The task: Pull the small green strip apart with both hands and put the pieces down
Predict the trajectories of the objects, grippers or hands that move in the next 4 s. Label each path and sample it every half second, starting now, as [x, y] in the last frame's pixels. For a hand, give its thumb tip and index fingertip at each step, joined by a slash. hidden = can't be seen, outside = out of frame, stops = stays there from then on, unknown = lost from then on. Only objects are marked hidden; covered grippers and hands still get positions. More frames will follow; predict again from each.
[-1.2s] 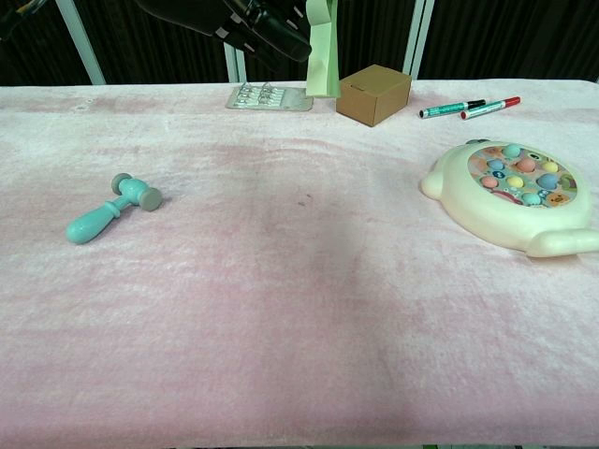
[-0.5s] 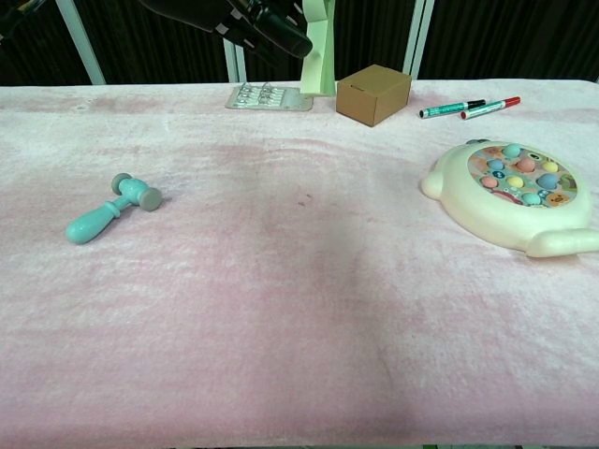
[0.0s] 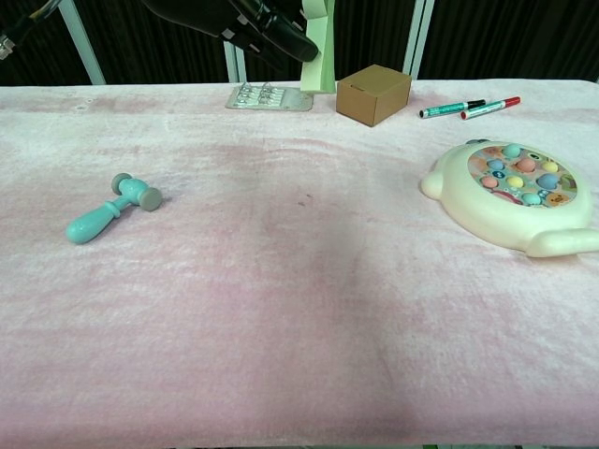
green sticky note pad: [319, 48] [319, 48] [316, 52] [298, 75] [237, 129] [215, 173] [211, 220] [221, 238] [220, 245]
thin green paper strip: [314, 7] [316, 7] [320, 5] hidden hidden [434, 139] [426, 225] [436, 266] [443, 270]
left robot hand: [313, 54]/[308, 28] [316, 57]/[313, 34] [312, 64]/[318, 42] [293, 87]/[310, 82] [229, 139]/[254, 121] [205, 181]/[231, 150] [201, 223]/[215, 207] [208, 228]/[229, 208] [201, 234]/[255, 169]
right robot hand: outside outside outside outside outside [440, 134]/[438, 127] [434, 222]/[431, 213] [452, 264]/[436, 241] [472, 263]/[408, 203]

